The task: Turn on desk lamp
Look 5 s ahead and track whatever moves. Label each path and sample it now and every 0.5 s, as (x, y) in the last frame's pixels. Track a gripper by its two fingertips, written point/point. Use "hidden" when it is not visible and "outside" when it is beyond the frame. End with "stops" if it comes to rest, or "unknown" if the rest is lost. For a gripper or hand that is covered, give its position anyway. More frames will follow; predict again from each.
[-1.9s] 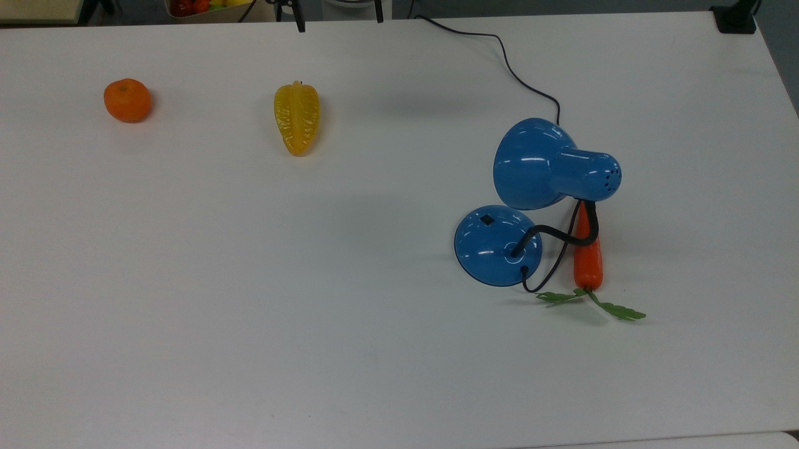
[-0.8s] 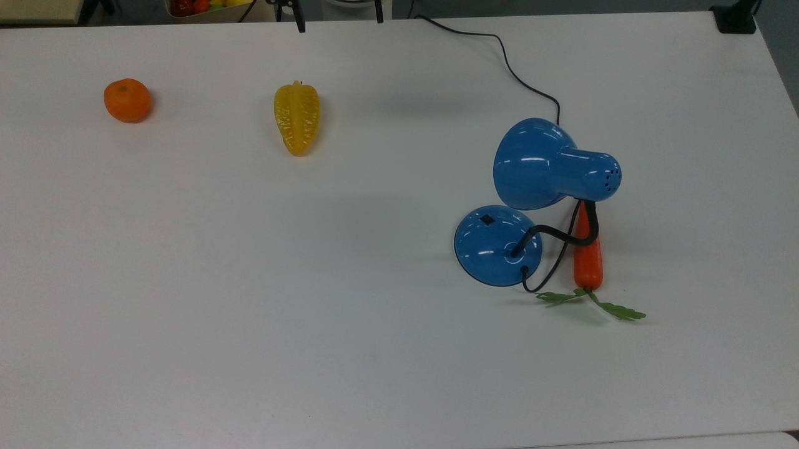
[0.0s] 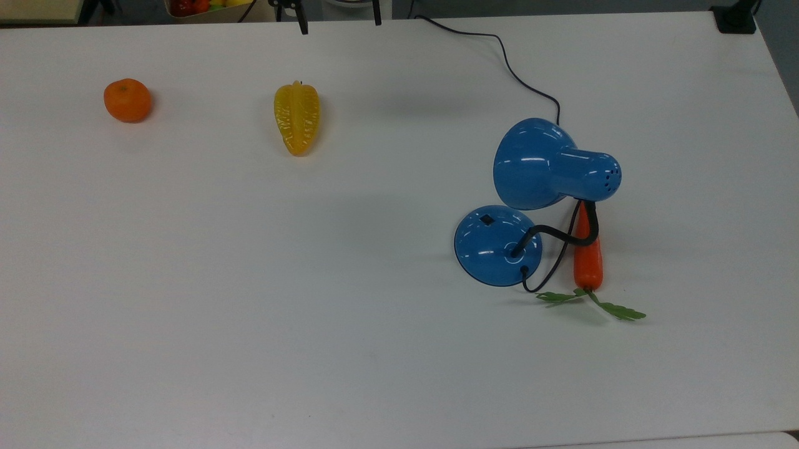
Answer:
gripper: (308, 34)/(375, 27) (339, 41)/(347, 40) (345, 44)/(346, 44) (369, 52)/(370, 52) (385, 64)/(386, 64) (419, 114)/(419, 114) (438, 152)/(439, 152) (449, 188)/(449, 188) (462, 201)/(462, 201) (478, 210)/(478, 210) (484, 218)/(484, 218)

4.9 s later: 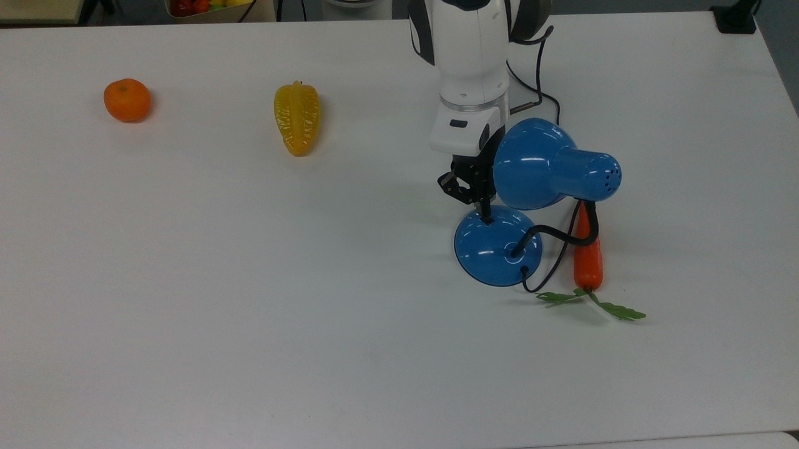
gripper: (482, 217)/(483, 216) (484, 223)/(484, 223) (484, 226)/(484, 226) (484, 226)/(484, 226) (486, 229)/(486, 229) (486, 230)/(486, 230) (479, 211)/(480, 211) (443, 176)/(457, 171) (394, 116)/(452, 100) (380, 49)/(445, 46) (324, 20)/(392, 20)

